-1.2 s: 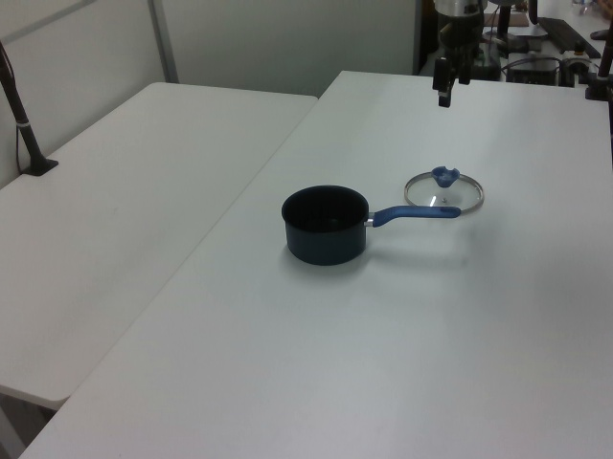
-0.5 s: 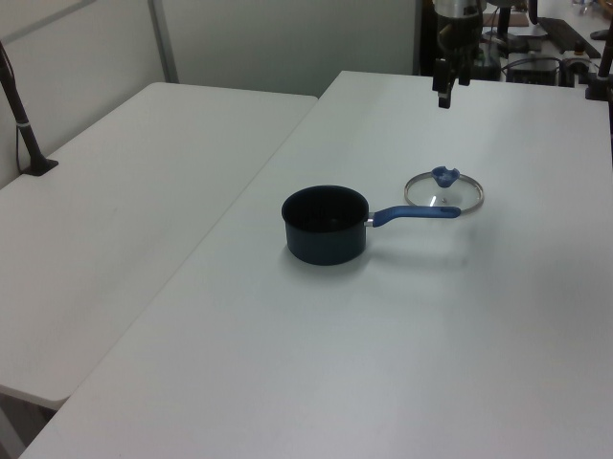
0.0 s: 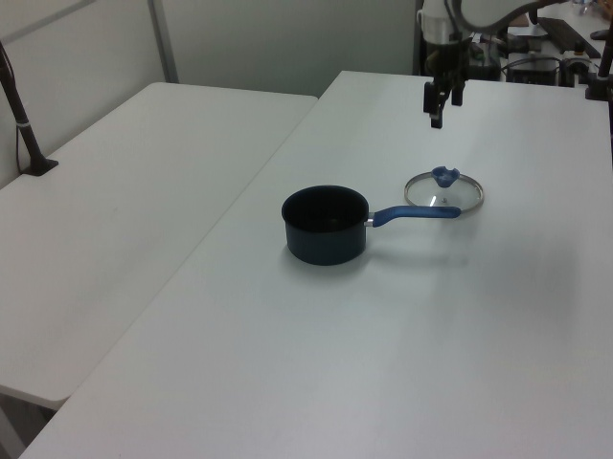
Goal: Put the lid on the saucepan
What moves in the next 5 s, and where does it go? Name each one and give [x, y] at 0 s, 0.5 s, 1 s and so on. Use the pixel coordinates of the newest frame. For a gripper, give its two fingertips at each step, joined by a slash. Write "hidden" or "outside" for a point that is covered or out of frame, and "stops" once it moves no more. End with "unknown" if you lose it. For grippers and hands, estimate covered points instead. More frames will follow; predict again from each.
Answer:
glass lid with blue knob: [444, 191] [444, 191] [445, 191] [442, 170] [425, 144] [391, 159] [362, 186] [339, 191] [330, 196] [327, 202] [327, 205]
gripper: [456, 109]/[437, 129] [456, 156]/[439, 177] [451, 174]/[438, 191] [449, 167]/[439, 180] [436, 114]/[423, 126] [395, 152]/[379, 166] [374, 169]/[354, 183] [354, 175]/[331, 185] [343, 181]/[319, 189] [343, 184]/[316, 194] [349, 182]/[311, 196]

